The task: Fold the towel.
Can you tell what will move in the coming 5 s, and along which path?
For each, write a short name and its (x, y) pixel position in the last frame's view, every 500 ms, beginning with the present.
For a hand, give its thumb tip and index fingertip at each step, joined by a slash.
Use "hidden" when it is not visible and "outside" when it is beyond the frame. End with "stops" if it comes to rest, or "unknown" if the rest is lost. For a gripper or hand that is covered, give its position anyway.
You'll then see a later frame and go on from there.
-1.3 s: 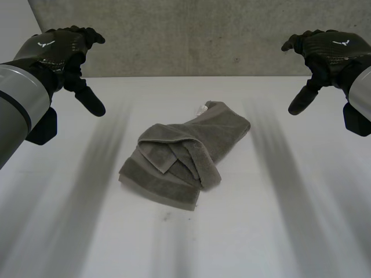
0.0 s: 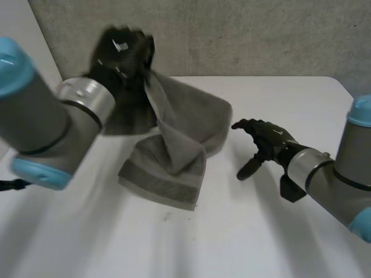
gray towel: (171, 139) (126, 102) (134, 89) (162, 87) (177, 52) (189, 35) (189, 93) (190, 132) (192, 137) (192, 140) (189, 144)
left robot hand: (145, 72)/(151, 58) (107, 20)/(119, 14) outside (100, 71)/(104, 63) outside outside outside (102, 161)/(109, 138) (103, 159)/(110, 140) (99, 154)/(105, 139) (91, 151)/(98, 129)
right robot hand: (240, 177)/(232, 127) (191, 145)/(181, 108) (220, 82)/(212, 69) (241, 96)/(234, 85) outside outside outside (279, 169)/(263, 149) (289, 174)/(274, 154) (295, 171)/(280, 153) (295, 172)/(280, 154)

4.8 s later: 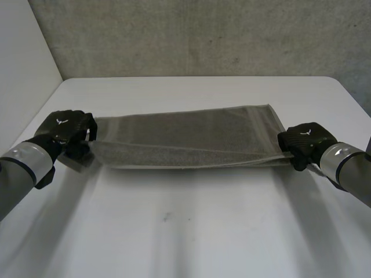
gray towel: (188, 142) (190, 145) (191, 146) (192, 146) (193, 155) (194, 164) (201, 157) (201, 155) (202, 154) (210, 155) (232, 159)
left robot hand: (88, 151)/(93, 139) (95, 152)/(105, 114) (89, 174)/(107, 135) (89, 170)/(106, 136) (71, 173)/(85, 152) (49, 178)/(59, 173) (92, 140)/(99, 126) (106, 131)/(113, 107) (103, 139)/(109, 85) (104, 154)/(105, 97) (106, 154)/(107, 95)
right robot hand: (297, 167)/(283, 150) (292, 180)/(275, 161) (290, 183)/(274, 164) (290, 187)/(273, 167) (302, 187)/(281, 168) (316, 185)/(290, 169) (275, 137)/(260, 125) (278, 131)/(266, 112) (303, 141)/(290, 101) (310, 168)/(296, 151) (281, 119)/(265, 96)

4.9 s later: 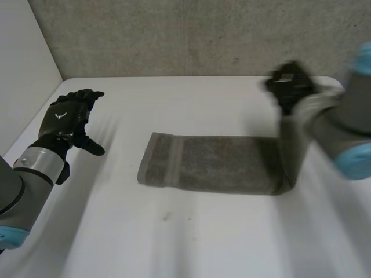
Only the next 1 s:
gray towel: (237, 159) (214, 162) (192, 166)
left robot hand: (103, 153)/(103, 94) (117, 158)/(122, 98) (132, 164)/(140, 103)
right robot hand: (285, 111)/(268, 88) (266, 153)/(249, 127) (248, 194)/(230, 165)

